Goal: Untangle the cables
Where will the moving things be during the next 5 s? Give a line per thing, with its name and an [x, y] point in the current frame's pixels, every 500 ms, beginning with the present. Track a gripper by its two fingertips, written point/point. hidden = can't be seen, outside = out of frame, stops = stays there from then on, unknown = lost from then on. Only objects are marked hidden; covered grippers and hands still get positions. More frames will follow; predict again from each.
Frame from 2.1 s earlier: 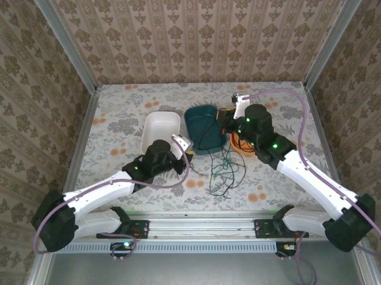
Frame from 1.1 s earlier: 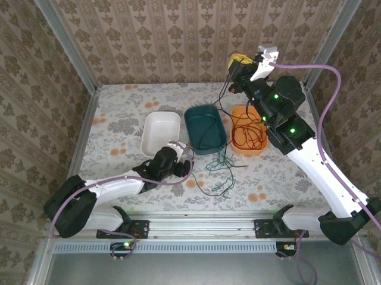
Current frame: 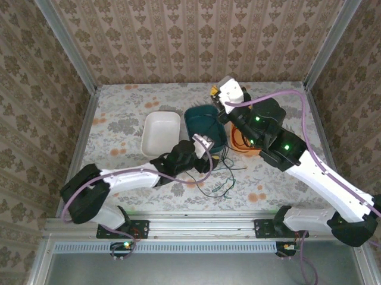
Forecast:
teal plastic bin: [205, 129] [205, 128] [208, 131] [209, 135] stops
black cable: [228, 138] [245, 128] [260, 134] [257, 140] [247, 124] [234, 106] [255, 119] [284, 140] [271, 125] [223, 111] [211, 124]
robot's left gripper: [205, 146]/[217, 157] [202, 147]/[215, 157] [201, 147]/[213, 157] [202, 148]/[214, 160] [171, 136]/[189, 140] [156, 145]/[174, 145] [157, 143]/[174, 144] [159, 139]/[177, 140] [159, 139]/[176, 140] stops
robot's right gripper: [214, 88]/[214, 87] [260, 77]/[261, 77] [288, 77]/[289, 76] [274, 94]/[275, 94] [261, 59]/[262, 59] [241, 48]/[242, 48] [293, 95]/[294, 95] [320, 101]/[321, 101] [298, 61]/[299, 61] [230, 62]/[231, 62] [224, 97]/[224, 97]

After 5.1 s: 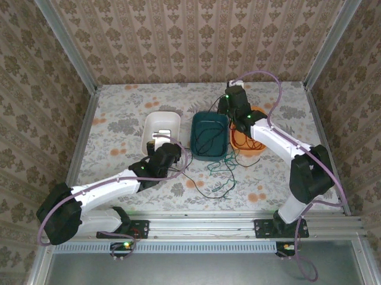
black cable: [211, 128] [207, 138] [208, 138] [209, 138] stops
black cable: [214, 171] [214, 171] [214, 171] [214, 171] [214, 171] [214, 171] [214, 171] [214, 171] [214, 167] [215, 161] [215, 155]
short green cable: [223, 189] [223, 189] [223, 189] [223, 189] [223, 189] [223, 189] [223, 189] [223, 189] [220, 183] [217, 176] [214, 169]
robot's left gripper: [157, 142]/[175, 142] [157, 142]/[175, 143] [158, 143]/[176, 143] [158, 143]/[176, 143] [159, 142]/[177, 143] [160, 143]/[178, 145] [170, 165]/[187, 172] [178, 173]/[193, 179] [189, 168]/[197, 172] [198, 170]/[198, 170] [194, 133]/[194, 133]
robot's right gripper: [226, 99]/[226, 99] [220, 116]/[221, 116] [229, 119]/[230, 119] [228, 116]/[229, 116] [220, 125]/[229, 123] [223, 116]/[234, 116] [226, 132]/[237, 131] [228, 134]/[239, 134] [231, 140]/[242, 140] [232, 140]/[242, 140] [234, 140]/[245, 140]

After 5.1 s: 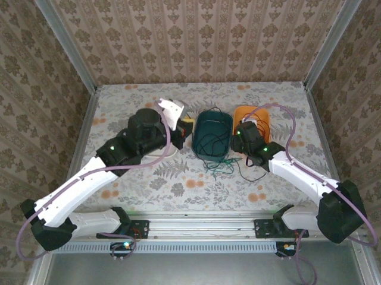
black cable: [215, 154] [215, 145] [211, 136] [212, 136] [212, 135] [217, 129] [221, 124] [220, 122] [219, 119] [221, 118] [217, 122]
short green cable: [214, 168] [215, 168] [215, 169] [212, 169] [211, 166] [212, 162] [214, 159] [215, 159] [215, 159] [213, 159] [208, 155]
robot's left gripper: [193, 122]/[193, 122] [205, 109]/[205, 109] [210, 85]/[210, 85] [210, 88]/[210, 88] [207, 104]/[207, 104] [210, 130]/[210, 130] [210, 121]/[218, 130] [215, 118]/[224, 133] [210, 111]/[221, 125] [204, 114]/[217, 129] [204, 106]/[219, 121]
robot's right gripper: [235, 139]/[246, 139] [237, 138]/[248, 138] [221, 148]/[232, 144] [208, 145]/[215, 140] [222, 119]/[223, 119] [223, 96]/[223, 96] [227, 97]/[227, 97] [229, 100]/[229, 100] [229, 100]/[230, 100] [231, 99]/[232, 99] [225, 110]/[225, 110]

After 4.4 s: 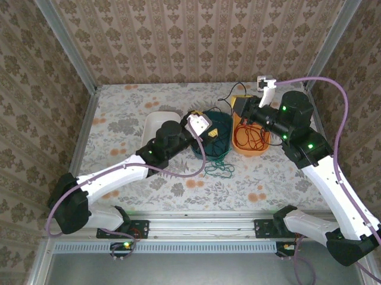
black cable: [221, 117] [218, 121] [215, 125] [216, 121] [213, 113] [213, 113] [213, 113] [214, 115] [216, 118] [219, 121] [219, 122]
short green cable: [214, 160] [209, 156] [209, 149] [219, 141] [221, 137] [215, 138] [211, 143] [211, 151] [211, 158] [213, 161] [214, 163]
robot's left gripper: [203, 115]/[215, 129] [204, 108]/[219, 123] [213, 111]/[222, 123] [217, 107]/[217, 108] [214, 99]/[215, 99] [214, 99]/[214, 100] [214, 100]/[215, 101] [219, 104]/[219, 105] [224, 110]/[224, 111] [228, 115]/[229, 116] [229, 116]/[230, 117]
robot's right gripper: [232, 98]/[233, 98] [226, 105]/[226, 105] [223, 121]/[223, 120] [224, 128]/[231, 123] [225, 136]/[234, 136] [221, 133]/[225, 133] [218, 129]/[221, 129] [217, 138]/[220, 138] [218, 144]/[220, 144] [218, 149]/[221, 148] [220, 150]/[220, 150]

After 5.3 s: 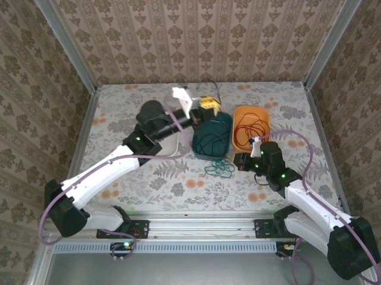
black cable: [216, 117] [215, 105] [203, 86] [201, 81] [210, 99] [216, 120] [214, 128] [213, 132] [214, 132] [218, 133] [218, 137]
short green cable: [223, 164] [235, 174] [244, 179] [247, 180] [248, 180] stops
robot's left gripper: [218, 102]/[219, 103] [206, 73]/[207, 73] [192, 49]/[193, 50] [194, 50]/[195, 50] [210, 83]/[211, 83] [213, 118]/[213, 118] [212, 127]/[214, 128] [209, 139]/[211, 140] [205, 137]/[217, 139] [203, 129]/[214, 132] [216, 131]/[228, 136]
robot's right gripper: [233, 157]/[233, 157] [246, 167]/[246, 167] [260, 173]/[260, 173] [262, 174]/[263, 174] [262, 173]/[263, 173] [262, 172]/[262, 172] [261, 170]/[262, 171] stops

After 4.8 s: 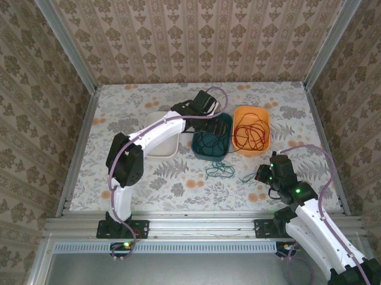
short green cable: [248, 178] [249, 178] [249, 178] [249, 178] [249, 177] [244, 171] [232, 157] [217, 145] [197, 137] [170, 139] [164, 141]
robot's left gripper: [209, 127]/[221, 130] [234, 141]/[244, 152] [240, 143]/[246, 150] [225, 136]/[225, 136] [214, 135]/[214, 135] [215, 136]/[226, 140] [211, 124]/[224, 132] [142, 133]/[160, 127] [142, 141]/[161, 137] [202, 160]/[213, 170] [210, 168]/[215, 174]
robot's right gripper: [261, 168]/[261, 169] [261, 168]/[262, 169] [262, 169]/[262, 169] [262, 169]/[263, 170] [262, 167]/[263, 167] [262, 167]/[262, 167] [254, 158]/[254, 158] [213, 132]/[213, 132] [176, 121]/[182, 122] [221, 124]/[229, 125] [238, 142]/[246, 144]

